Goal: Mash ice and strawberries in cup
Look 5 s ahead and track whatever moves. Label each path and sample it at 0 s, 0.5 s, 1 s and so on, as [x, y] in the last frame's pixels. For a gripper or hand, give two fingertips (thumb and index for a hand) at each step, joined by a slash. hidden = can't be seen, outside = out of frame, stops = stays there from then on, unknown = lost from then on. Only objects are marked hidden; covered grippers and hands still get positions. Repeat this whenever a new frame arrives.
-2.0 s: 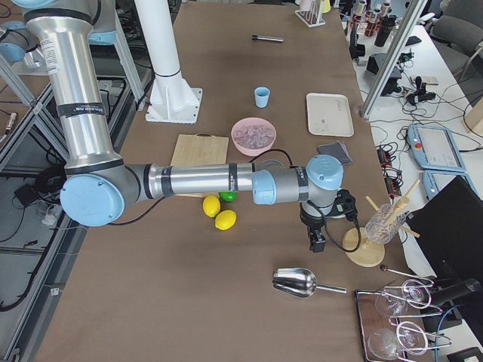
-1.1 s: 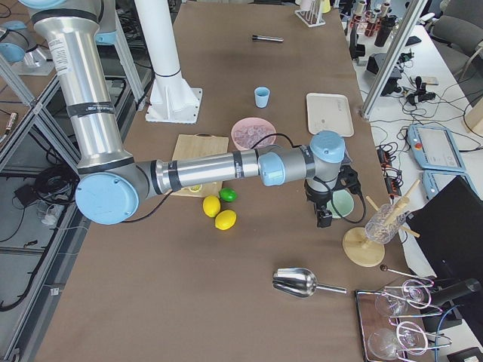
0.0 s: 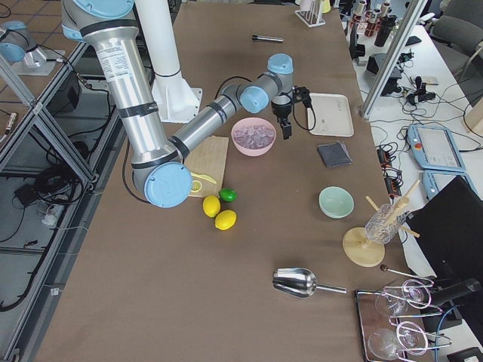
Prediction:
black robot gripper: [287, 139]/[288, 132] [267, 128]/[268, 122] [247, 130]/[249, 123] [241, 133]/[243, 126] [238, 135]/[240, 128] [237, 135]/[239, 129] [236, 136]/[238, 130] [236, 138]/[238, 131] [237, 137]/[240, 130] stops

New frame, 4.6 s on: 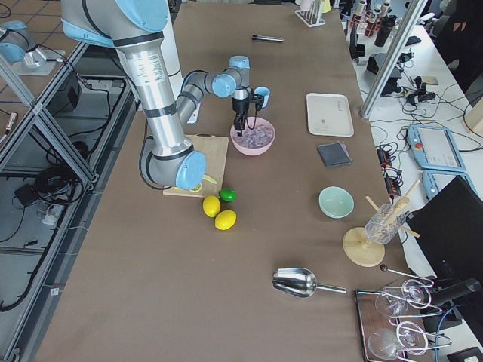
green-handled reacher tool: hidden hidden [472, 70] [460, 47] [450, 28] stops
human hand on the left: outside outside [480, 43]/[479, 52] [469, 24]/[468, 33] [460, 8]/[459, 16] [458, 4]/[458, 10] [459, 7]/[458, 15] [459, 9]/[458, 17] stops

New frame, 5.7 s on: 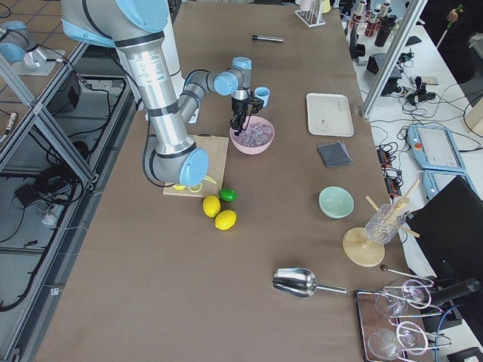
clear ice cube: [237, 134] [238, 132] [249, 118] [262, 102] [268, 93] [265, 90] [263, 87] hidden hidden hidden hidden
green-handled reacher tool: [448, 27] [448, 28] [443, 30] [439, 33] [435, 35] [433, 36] stops
black robot gripper: [236, 136]/[238, 132] [237, 134]/[238, 131] [249, 120]/[250, 116] [262, 104]/[263, 101] [267, 94]/[268, 91] [265, 91]/[266, 88] [263, 88]/[264, 85] [261, 92]/[262, 87] [259, 97]/[261, 91] [263, 108]/[264, 103] [266, 120]/[267, 114]
human hand on the left: [457, 12]/[456, 20] [455, 12]/[455, 20] [448, 13]/[448, 20] [440, 14]/[441, 21] [436, 15]/[437, 22] outside outside outside outside outside outside

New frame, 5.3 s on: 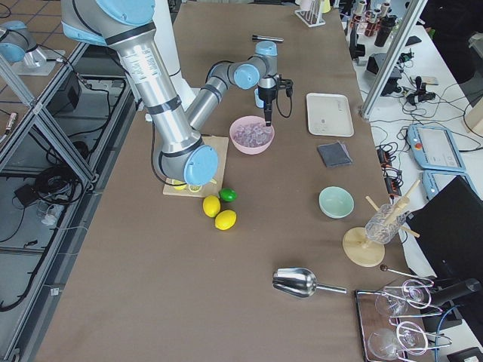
black robot gripper: [268, 126]/[269, 120] [265, 132]/[265, 126] [263, 136]/[260, 130] [263, 136]/[255, 131] [264, 135]/[249, 132] [262, 137]/[245, 135] [259, 139]/[242, 138] [258, 141]/[242, 140] [257, 142]/[243, 142] [255, 143]/[242, 143] [253, 143]/[241, 143]

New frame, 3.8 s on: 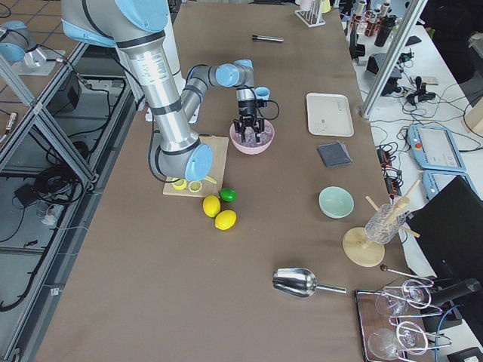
clear ice cube: [248, 143] [248, 143] [248, 143] [248, 143] [248, 143] [247, 144] [248, 143] [250, 141] [253, 125] [257, 109] [261, 95]
green-handled reacher tool: [431, 38] [431, 37] [432, 37] [436, 37] [452, 38] [456, 46] [461, 48] [465, 47] [459, 44] [454, 42] [449, 40]
black robot gripper: [258, 142]/[243, 142] [256, 142]/[242, 142] [254, 143]/[241, 143] [253, 144]/[241, 143] [252, 145]/[241, 144] [251, 146]/[243, 146] [251, 145]/[245, 144] [253, 141]/[247, 140] [256, 125]/[250, 124] [259, 109]/[254, 108] [263, 96]/[259, 94]
human hand on the left: outside outside outside outside [460, 13]/[456, 23] [416, 15]/[409, 20] outside outside outside [448, 17]/[443, 24] [448, 18]/[444, 25]
human hand on the right: outside outside outside outside [460, 26]/[454, 30] [464, 34]/[457, 39] [468, 35]/[462, 40] [472, 30]/[466, 35] [464, 25]/[457, 29] [457, 21]/[449, 26] [453, 20]/[448, 26]

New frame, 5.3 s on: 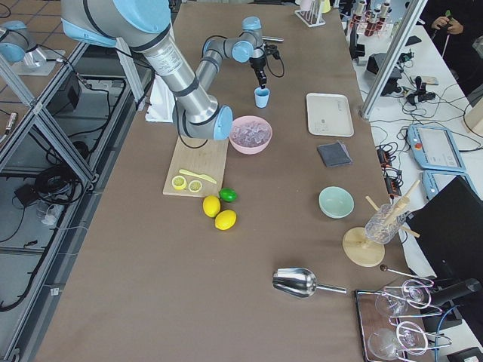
green-handled reacher tool: [447, 39] [450, 39] [452, 39] [455, 40] stops
black robot gripper: [265, 88]/[261, 87] [265, 93]/[261, 90] [265, 97]/[261, 94] [262, 104]/[259, 100] [253, 114]/[251, 109] [246, 120]/[246, 115] [239, 127]/[240, 121] [234, 131]/[237, 126] stops
human hand on the right: [451, 20]/[448, 26] [457, 20]/[451, 27] [463, 20]/[454, 28] [468, 22]/[457, 30] [470, 26]/[460, 33] stops

